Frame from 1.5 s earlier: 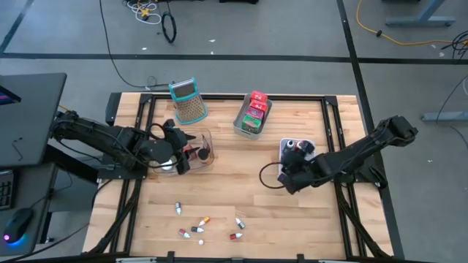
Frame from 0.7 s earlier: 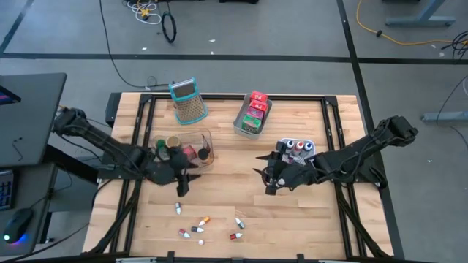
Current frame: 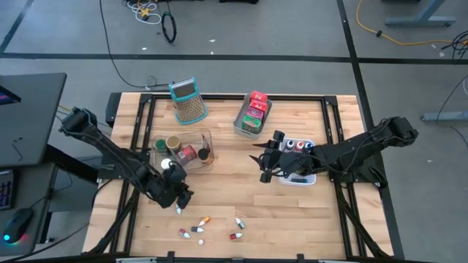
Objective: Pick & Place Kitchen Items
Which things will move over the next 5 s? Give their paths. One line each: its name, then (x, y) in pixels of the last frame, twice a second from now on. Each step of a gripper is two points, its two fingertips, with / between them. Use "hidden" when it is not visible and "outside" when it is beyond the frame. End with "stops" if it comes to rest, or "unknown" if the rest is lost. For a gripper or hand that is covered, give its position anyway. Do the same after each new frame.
small black dropper bottle with white cap: (178, 208) (178, 208) (178, 209) (178, 209) (179, 209) (179, 209) (180, 209) (180, 209) (185, 204) (204, 180) (215, 171)
robot's left gripper: (190, 186)/(194, 192) (177, 202)/(184, 205) (178, 201)/(182, 208) (177, 203)/(177, 212) (178, 202)/(180, 210) (178, 201)/(179, 210) (177, 204)/(177, 213) (179, 202)/(178, 211) (180, 202)/(179, 208) (202, 180)/(203, 185) (221, 168)/(222, 172)
robot's right gripper: (250, 155)/(253, 144) (248, 148)/(252, 138) (245, 147)/(248, 137) (244, 154)/(246, 143) (244, 154)/(246, 144) (244, 154)/(246, 144) (244, 154)/(246, 144) (244, 154)/(246, 144) (244, 154)/(246, 144) (240, 156)/(241, 145) (232, 170)/(230, 159)

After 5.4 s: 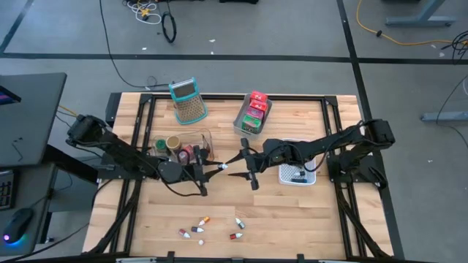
small black dropper bottle with white cap: (221, 167) (221, 168) (221, 167) (221, 166) (248, 154) hidden hidden hidden hidden hidden (282, 155)
robot's left gripper: (223, 164)/(224, 169) (224, 164)/(225, 169) (224, 164)/(225, 170) (224, 163)/(225, 170) (223, 161)/(225, 173) (223, 162)/(225, 174) (222, 163)/(225, 173) (222, 162)/(225, 173) (222, 162)/(225, 173) (223, 161)/(226, 173) (232, 163)/(231, 176)
robot's right gripper: (228, 174)/(226, 163) (225, 172)/(224, 166) (224, 169)/(224, 165) (224, 168)/(224, 165) (239, 155)/(239, 152) (282, 152)/(283, 150) (283, 150)/(286, 146) (262, 148)/(266, 141) (252, 165)/(251, 157) (251, 174)/(251, 166) (245, 196)/(243, 188)

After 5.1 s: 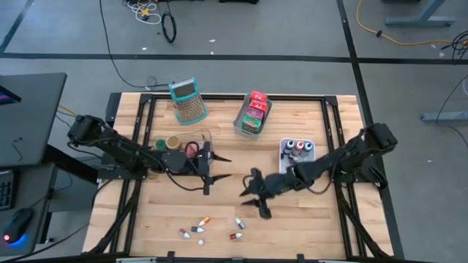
small dark teal dropper bottle: (240, 224) (240, 224) (240, 224) hidden hidden hidden (282, 181) hidden hidden hidden (295, 168)
robot's left gripper: (232, 162)/(232, 175) (232, 158)/(232, 171) (230, 150)/(232, 163) (230, 150)/(234, 163) (209, 137)/(216, 147) (201, 142)/(209, 151) (194, 154)/(202, 164) (196, 165)/(204, 177) (205, 176)/(209, 188) (207, 191)/(207, 204) (201, 194)/(201, 207)
robot's right gripper: (242, 203)/(241, 195) (236, 220)/(236, 212) (237, 230)/(239, 222) (237, 229)/(241, 218) (240, 222)/(241, 217) (248, 208)/(250, 204) (285, 168)/(289, 164) (293, 171)/(297, 168) (289, 168)/(296, 162) (257, 176)/(260, 167) (241, 208)/(239, 197)

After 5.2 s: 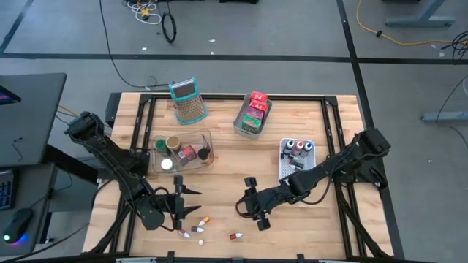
robot's right gripper: (240, 214)/(237, 203) (238, 238)/(233, 228) (235, 246)/(232, 236) (235, 242)/(232, 233) (238, 238)/(236, 231) (235, 236)/(234, 233) (245, 199)/(244, 196) (285, 164)/(287, 161) (298, 168)/(302, 165) (281, 166)/(286, 160) (245, 178)/(247, 168)

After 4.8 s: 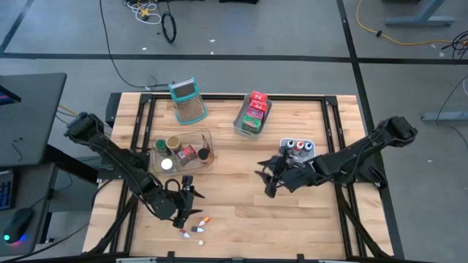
small pink dropper bottle: (184, 233) (184, 233) (185, 233) (186, 233) (191, 229) (202, 216) (220, 200) (230, 190) (234, 189) (236, 189) (240, 186)
small navy dropper bottle: (197, 229) (197, 229) (197, 229) (198, 229) (202, 227) (206, 224) stops
robot's left gripper: (205, 198)/(202, 210) (203, 203)/(201, 215) (193, 222)/(188, 233) (186, 229)/(181, 239) (189, 226)/(188, 230) (198, 214)/(197, 218) (218, 201)/(217, 205) (228, 186)/(227, 190) (232, 186)/(231, 191) stops
robot's right gripper: (256, 171)/(260, 163) (238, 194)/(237, 182) (229, 192)/(229, 180) (228, 189)/(228, 176) (228, 189)/(228, 176) (228, 189)/(228, 176) (229, 192)/(229, 180) (234, 198)/(234, 187) (234, 192)/(234, 186) stops

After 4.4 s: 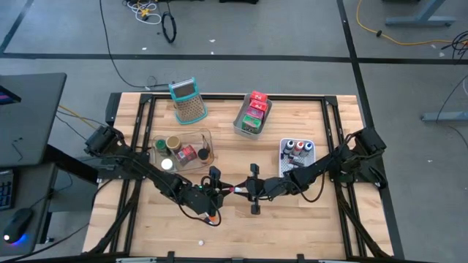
small pink dropper bottle: (235, 189) (239, 187) (244, 184) (247, 182) hidden hidden hidden hidden hidden hidden hidden
robot's left gripper: (232, 186)/(232, 190) (232, 184)/(231, 189) (232, 184)/(231, 189) (230, 182)/(230, 191) (228, 188)/(227, 197) (228, 189)/(227, 198) (228, 189)/(227, 198) (228, 189)/(227, 198) (228, 189)/(227, 198) (230, 188)/(229, 197) (233, 194)/(233, 204)
robot's right gripper: (234, 192)/(234, 187) (233, 192)/(234, 186) (233, 192)/(233, 187) (252, 180)/(253, 175) (294, 159)/(297, 156) (292, 162)/(297, 157) (291, 162)/(297, 156) (290, 163)/(295, 156) (267, 157)/(272, 148) (250, 165)/(252, 154) (250, 165)/(252, 155)

